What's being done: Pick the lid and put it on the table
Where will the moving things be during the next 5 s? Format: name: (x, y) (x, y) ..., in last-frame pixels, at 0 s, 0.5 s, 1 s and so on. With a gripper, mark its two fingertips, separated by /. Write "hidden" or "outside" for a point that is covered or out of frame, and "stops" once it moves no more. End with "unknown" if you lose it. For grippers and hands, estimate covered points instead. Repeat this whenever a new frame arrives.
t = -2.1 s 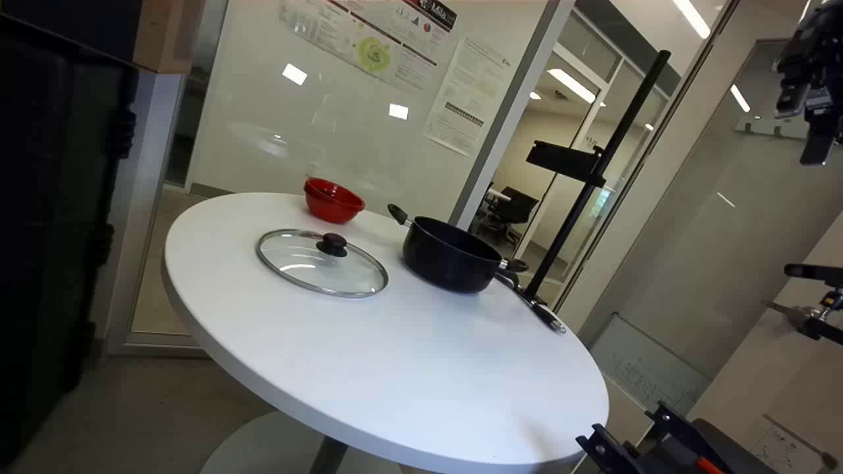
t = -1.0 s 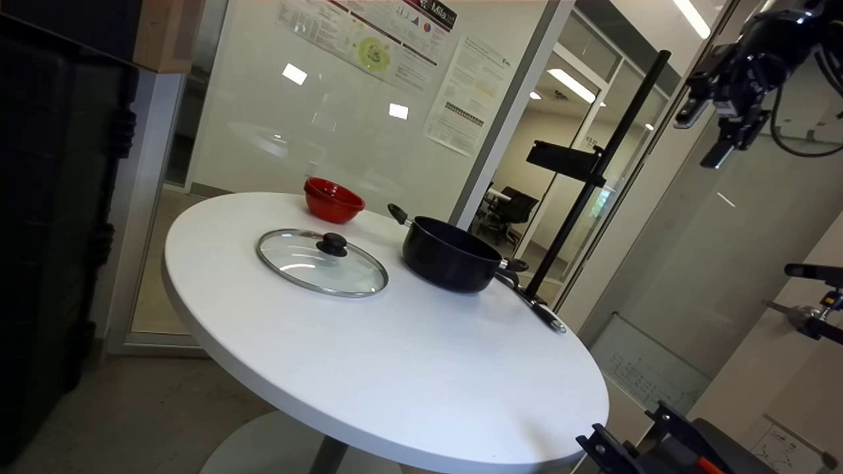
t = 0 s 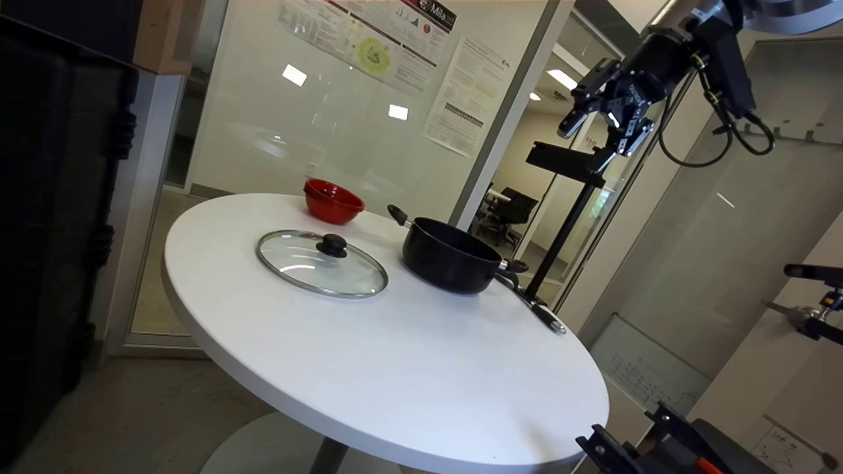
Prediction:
gripper: (590, 169)/(562, 138) (574, 167)/(545, 134) (502, 158)/(472, 129) (438, 178)/(404, 158) (409, 203)/(371, 185) (399, 224)/(359, 208) (373, 232)/(333, 216) (356, 226)/(316, 211) (358, 224)/(320, 211) (365, 229)/(327, 216) (372, 233)/(335, 222)

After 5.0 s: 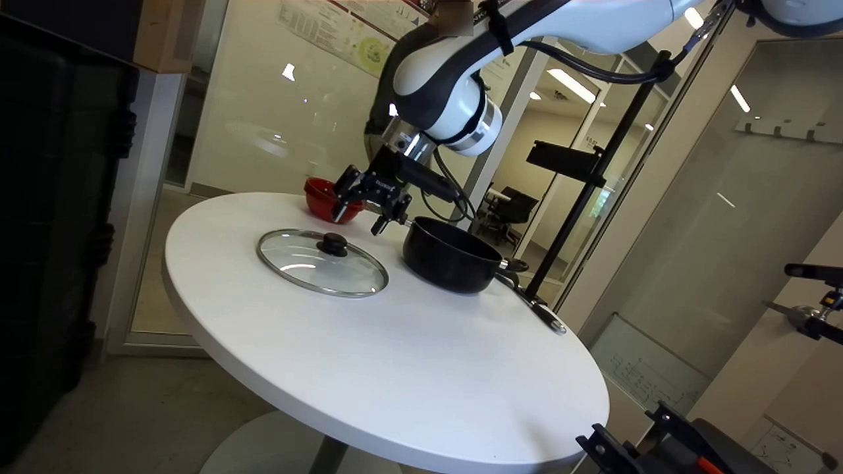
glass lid with black knob: (323, 262) (323, 262) (323, 262) (322, 260) (321, 258) (315, 245) (305, 225) (304, 189) (321, 142) (356, 121) (400, 139)
gripper: (372, 233)/(335, 222) (363, 257)/(325, 248) (353, 255)/(314, 246) (345, 247)/(306, 237) (339, 246)/(316, 241) (339, 244)/(317, 240) (326, 224)/(304, 218) (323, 188)/(301, 179) (337, 126)/(316, 114) (375, 116)/(356, 104) (417, 135)/(400, 125)

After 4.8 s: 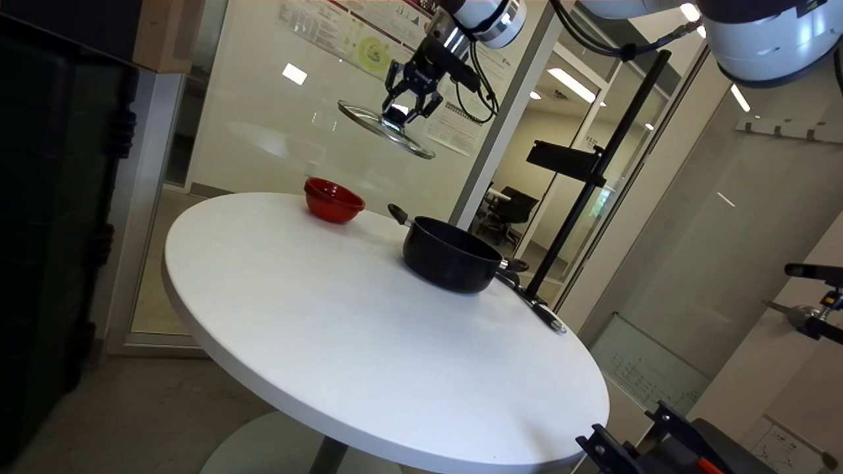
glass lid with black knob: (387, 129) (419, 154) (434, 174) (448, 194) (460, 209) (464, 215) (468, 220) (467, 227) (462, 233) stops
gripper: (403, 125)/(386, 114) (434, 150)/(417, 141) (454, 172)/(438, 164) (459, 191)/(443, 183) (477, 204)/(460, 196) (487, 218)/(470, 210) (484, 217)/(467, 209) (479, 218)/(462, 210) (476, 228)/(459, 221) stops

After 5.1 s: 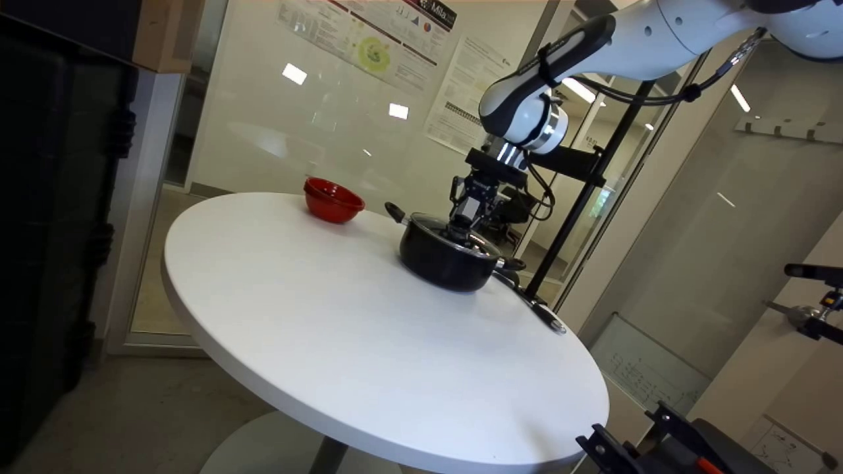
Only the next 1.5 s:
gripper: (470, 229)/(453, 221) (469, 229)/(449, 219) (468, 224)/(437, 207) (439, 196)/(406, 177)

